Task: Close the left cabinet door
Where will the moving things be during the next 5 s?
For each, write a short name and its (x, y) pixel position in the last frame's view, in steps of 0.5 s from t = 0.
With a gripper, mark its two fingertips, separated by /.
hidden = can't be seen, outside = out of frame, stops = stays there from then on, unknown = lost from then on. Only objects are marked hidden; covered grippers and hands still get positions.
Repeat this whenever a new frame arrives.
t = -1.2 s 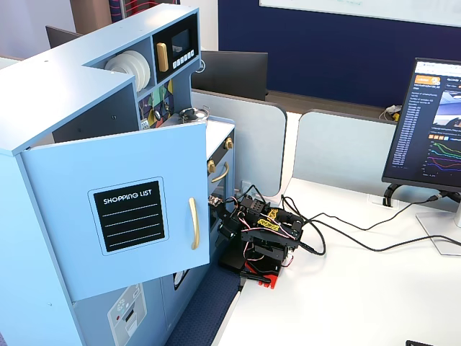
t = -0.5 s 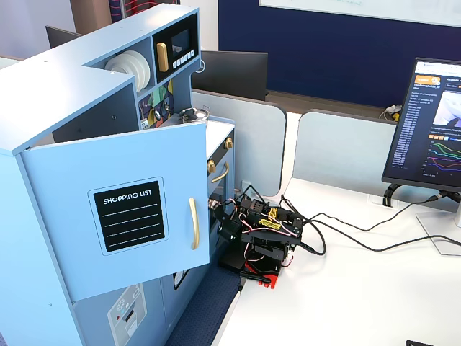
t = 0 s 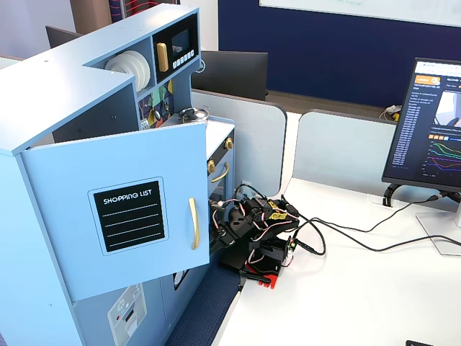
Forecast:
blue cabinet door with shopping list: (124, 206) (124, 206) (123, 206) (123, 205) (109, 194) (91, 186) stops
black robot gripper: (198, 252)/(202, 257) (201, 252)/(207, 256) (203, 251)/(212, 256) (206, 250)/(217, 256) (167, 227)/(175, 234) (148, 207)/(151, 214) (163, 213)/(165, 220) (186, 225)/(187, 231) (197, 232)/(199, 237) (209, 239)/(210, 242) (215, 243)/(218, 246)

